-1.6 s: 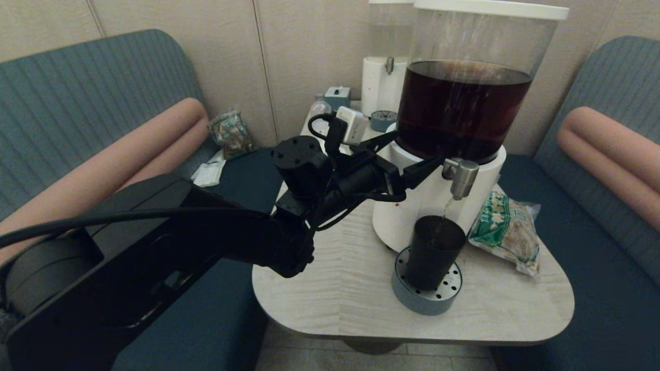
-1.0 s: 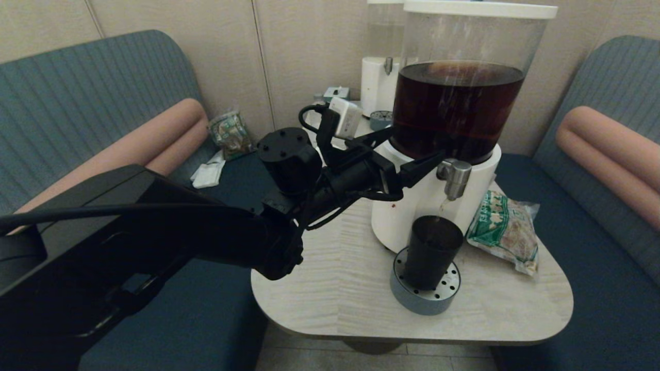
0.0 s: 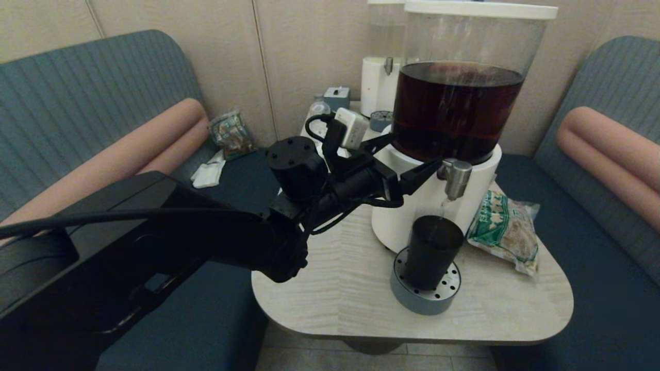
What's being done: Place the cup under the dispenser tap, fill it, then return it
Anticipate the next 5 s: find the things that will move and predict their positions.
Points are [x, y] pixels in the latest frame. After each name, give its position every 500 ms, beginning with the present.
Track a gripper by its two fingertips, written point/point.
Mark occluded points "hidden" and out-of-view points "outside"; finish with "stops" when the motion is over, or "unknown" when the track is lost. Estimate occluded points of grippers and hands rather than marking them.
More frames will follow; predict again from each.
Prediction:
left gripper: [403, 132]/[444, 160] [402, 133]/[443, 162] [401, 135]/[442, 163] [378, 130]/[420, 159] [266, 102]/[315, 129] [154, 74]/[210, 99] outside outside outside outside outside

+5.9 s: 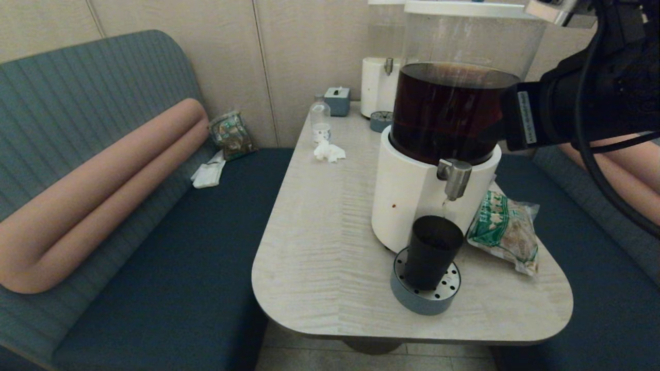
right gripper: [464, 142]/[469, 134] [450, 148]/[456, 140] [436, 154]/[442, 146] [427, 158]/[433, 150] [424, 159]/[431, 151] [425, 155]/[431, 147] [427, 150]/[433, 141] [428, 144]/[434, 136] outside outside outside

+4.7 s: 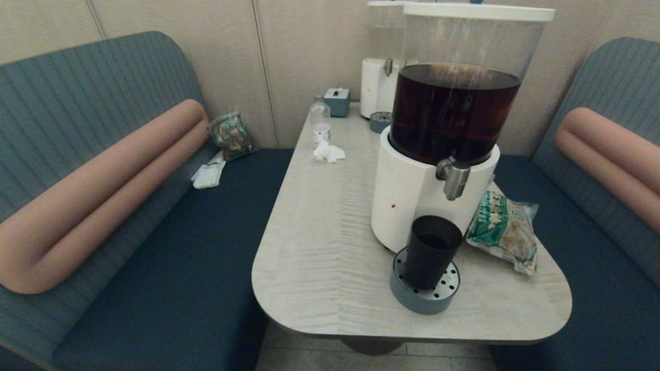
left gripper: outside outside outside outside outside [134, 240]/[171, 280] [248, 185]/[280, 234] [333, 193]/[353, 245] [365, 212]/[386, 265] [393, 218]/[412, 269] [402, 222]/[427, 272]

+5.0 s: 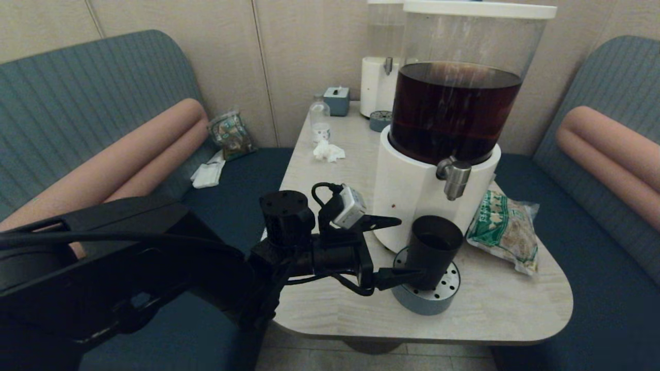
black plastic cup: [432, 253] [432, 253] [432, 253] [432, 253] [432, 253] [432, 253] [432, 253] [430, 254] [425, 246] [391, 235] [347, 216]
left gripper: [402, 222]/[427, 272] [418, 227]/[442, 280] [425, 228]/[448, 278] [430, 229]/[453, 275] [433, 230]/[456, 272] [434, 233]/[456, 268] [436, 237]/[453, 264] [434, 238]/[452, 265] [429, 231]/[448, 257] [396, 220]/[412, 244] [351, 203]/[366, 222]

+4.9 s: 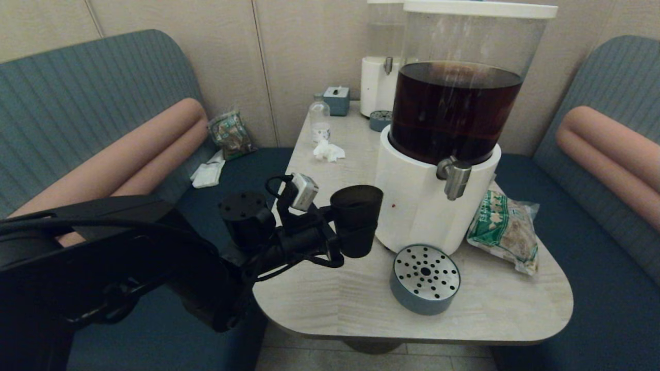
black plastic cup: [356, 221] [321, 205] [310, 203] [305, 205] stops
left gripper: [361, 206]/[376, 227] [323, 194]/[339, 209] [311, 193]/[326, 206] [305, 191]/[322, 207] [298, 188]/[323, 207] [293, 187]/[322, 207] [289, 185]/[315, 206] [280, 182]/[306, 202] [265, 176]/[291, 196] [228, 159]/[247, 174] outside

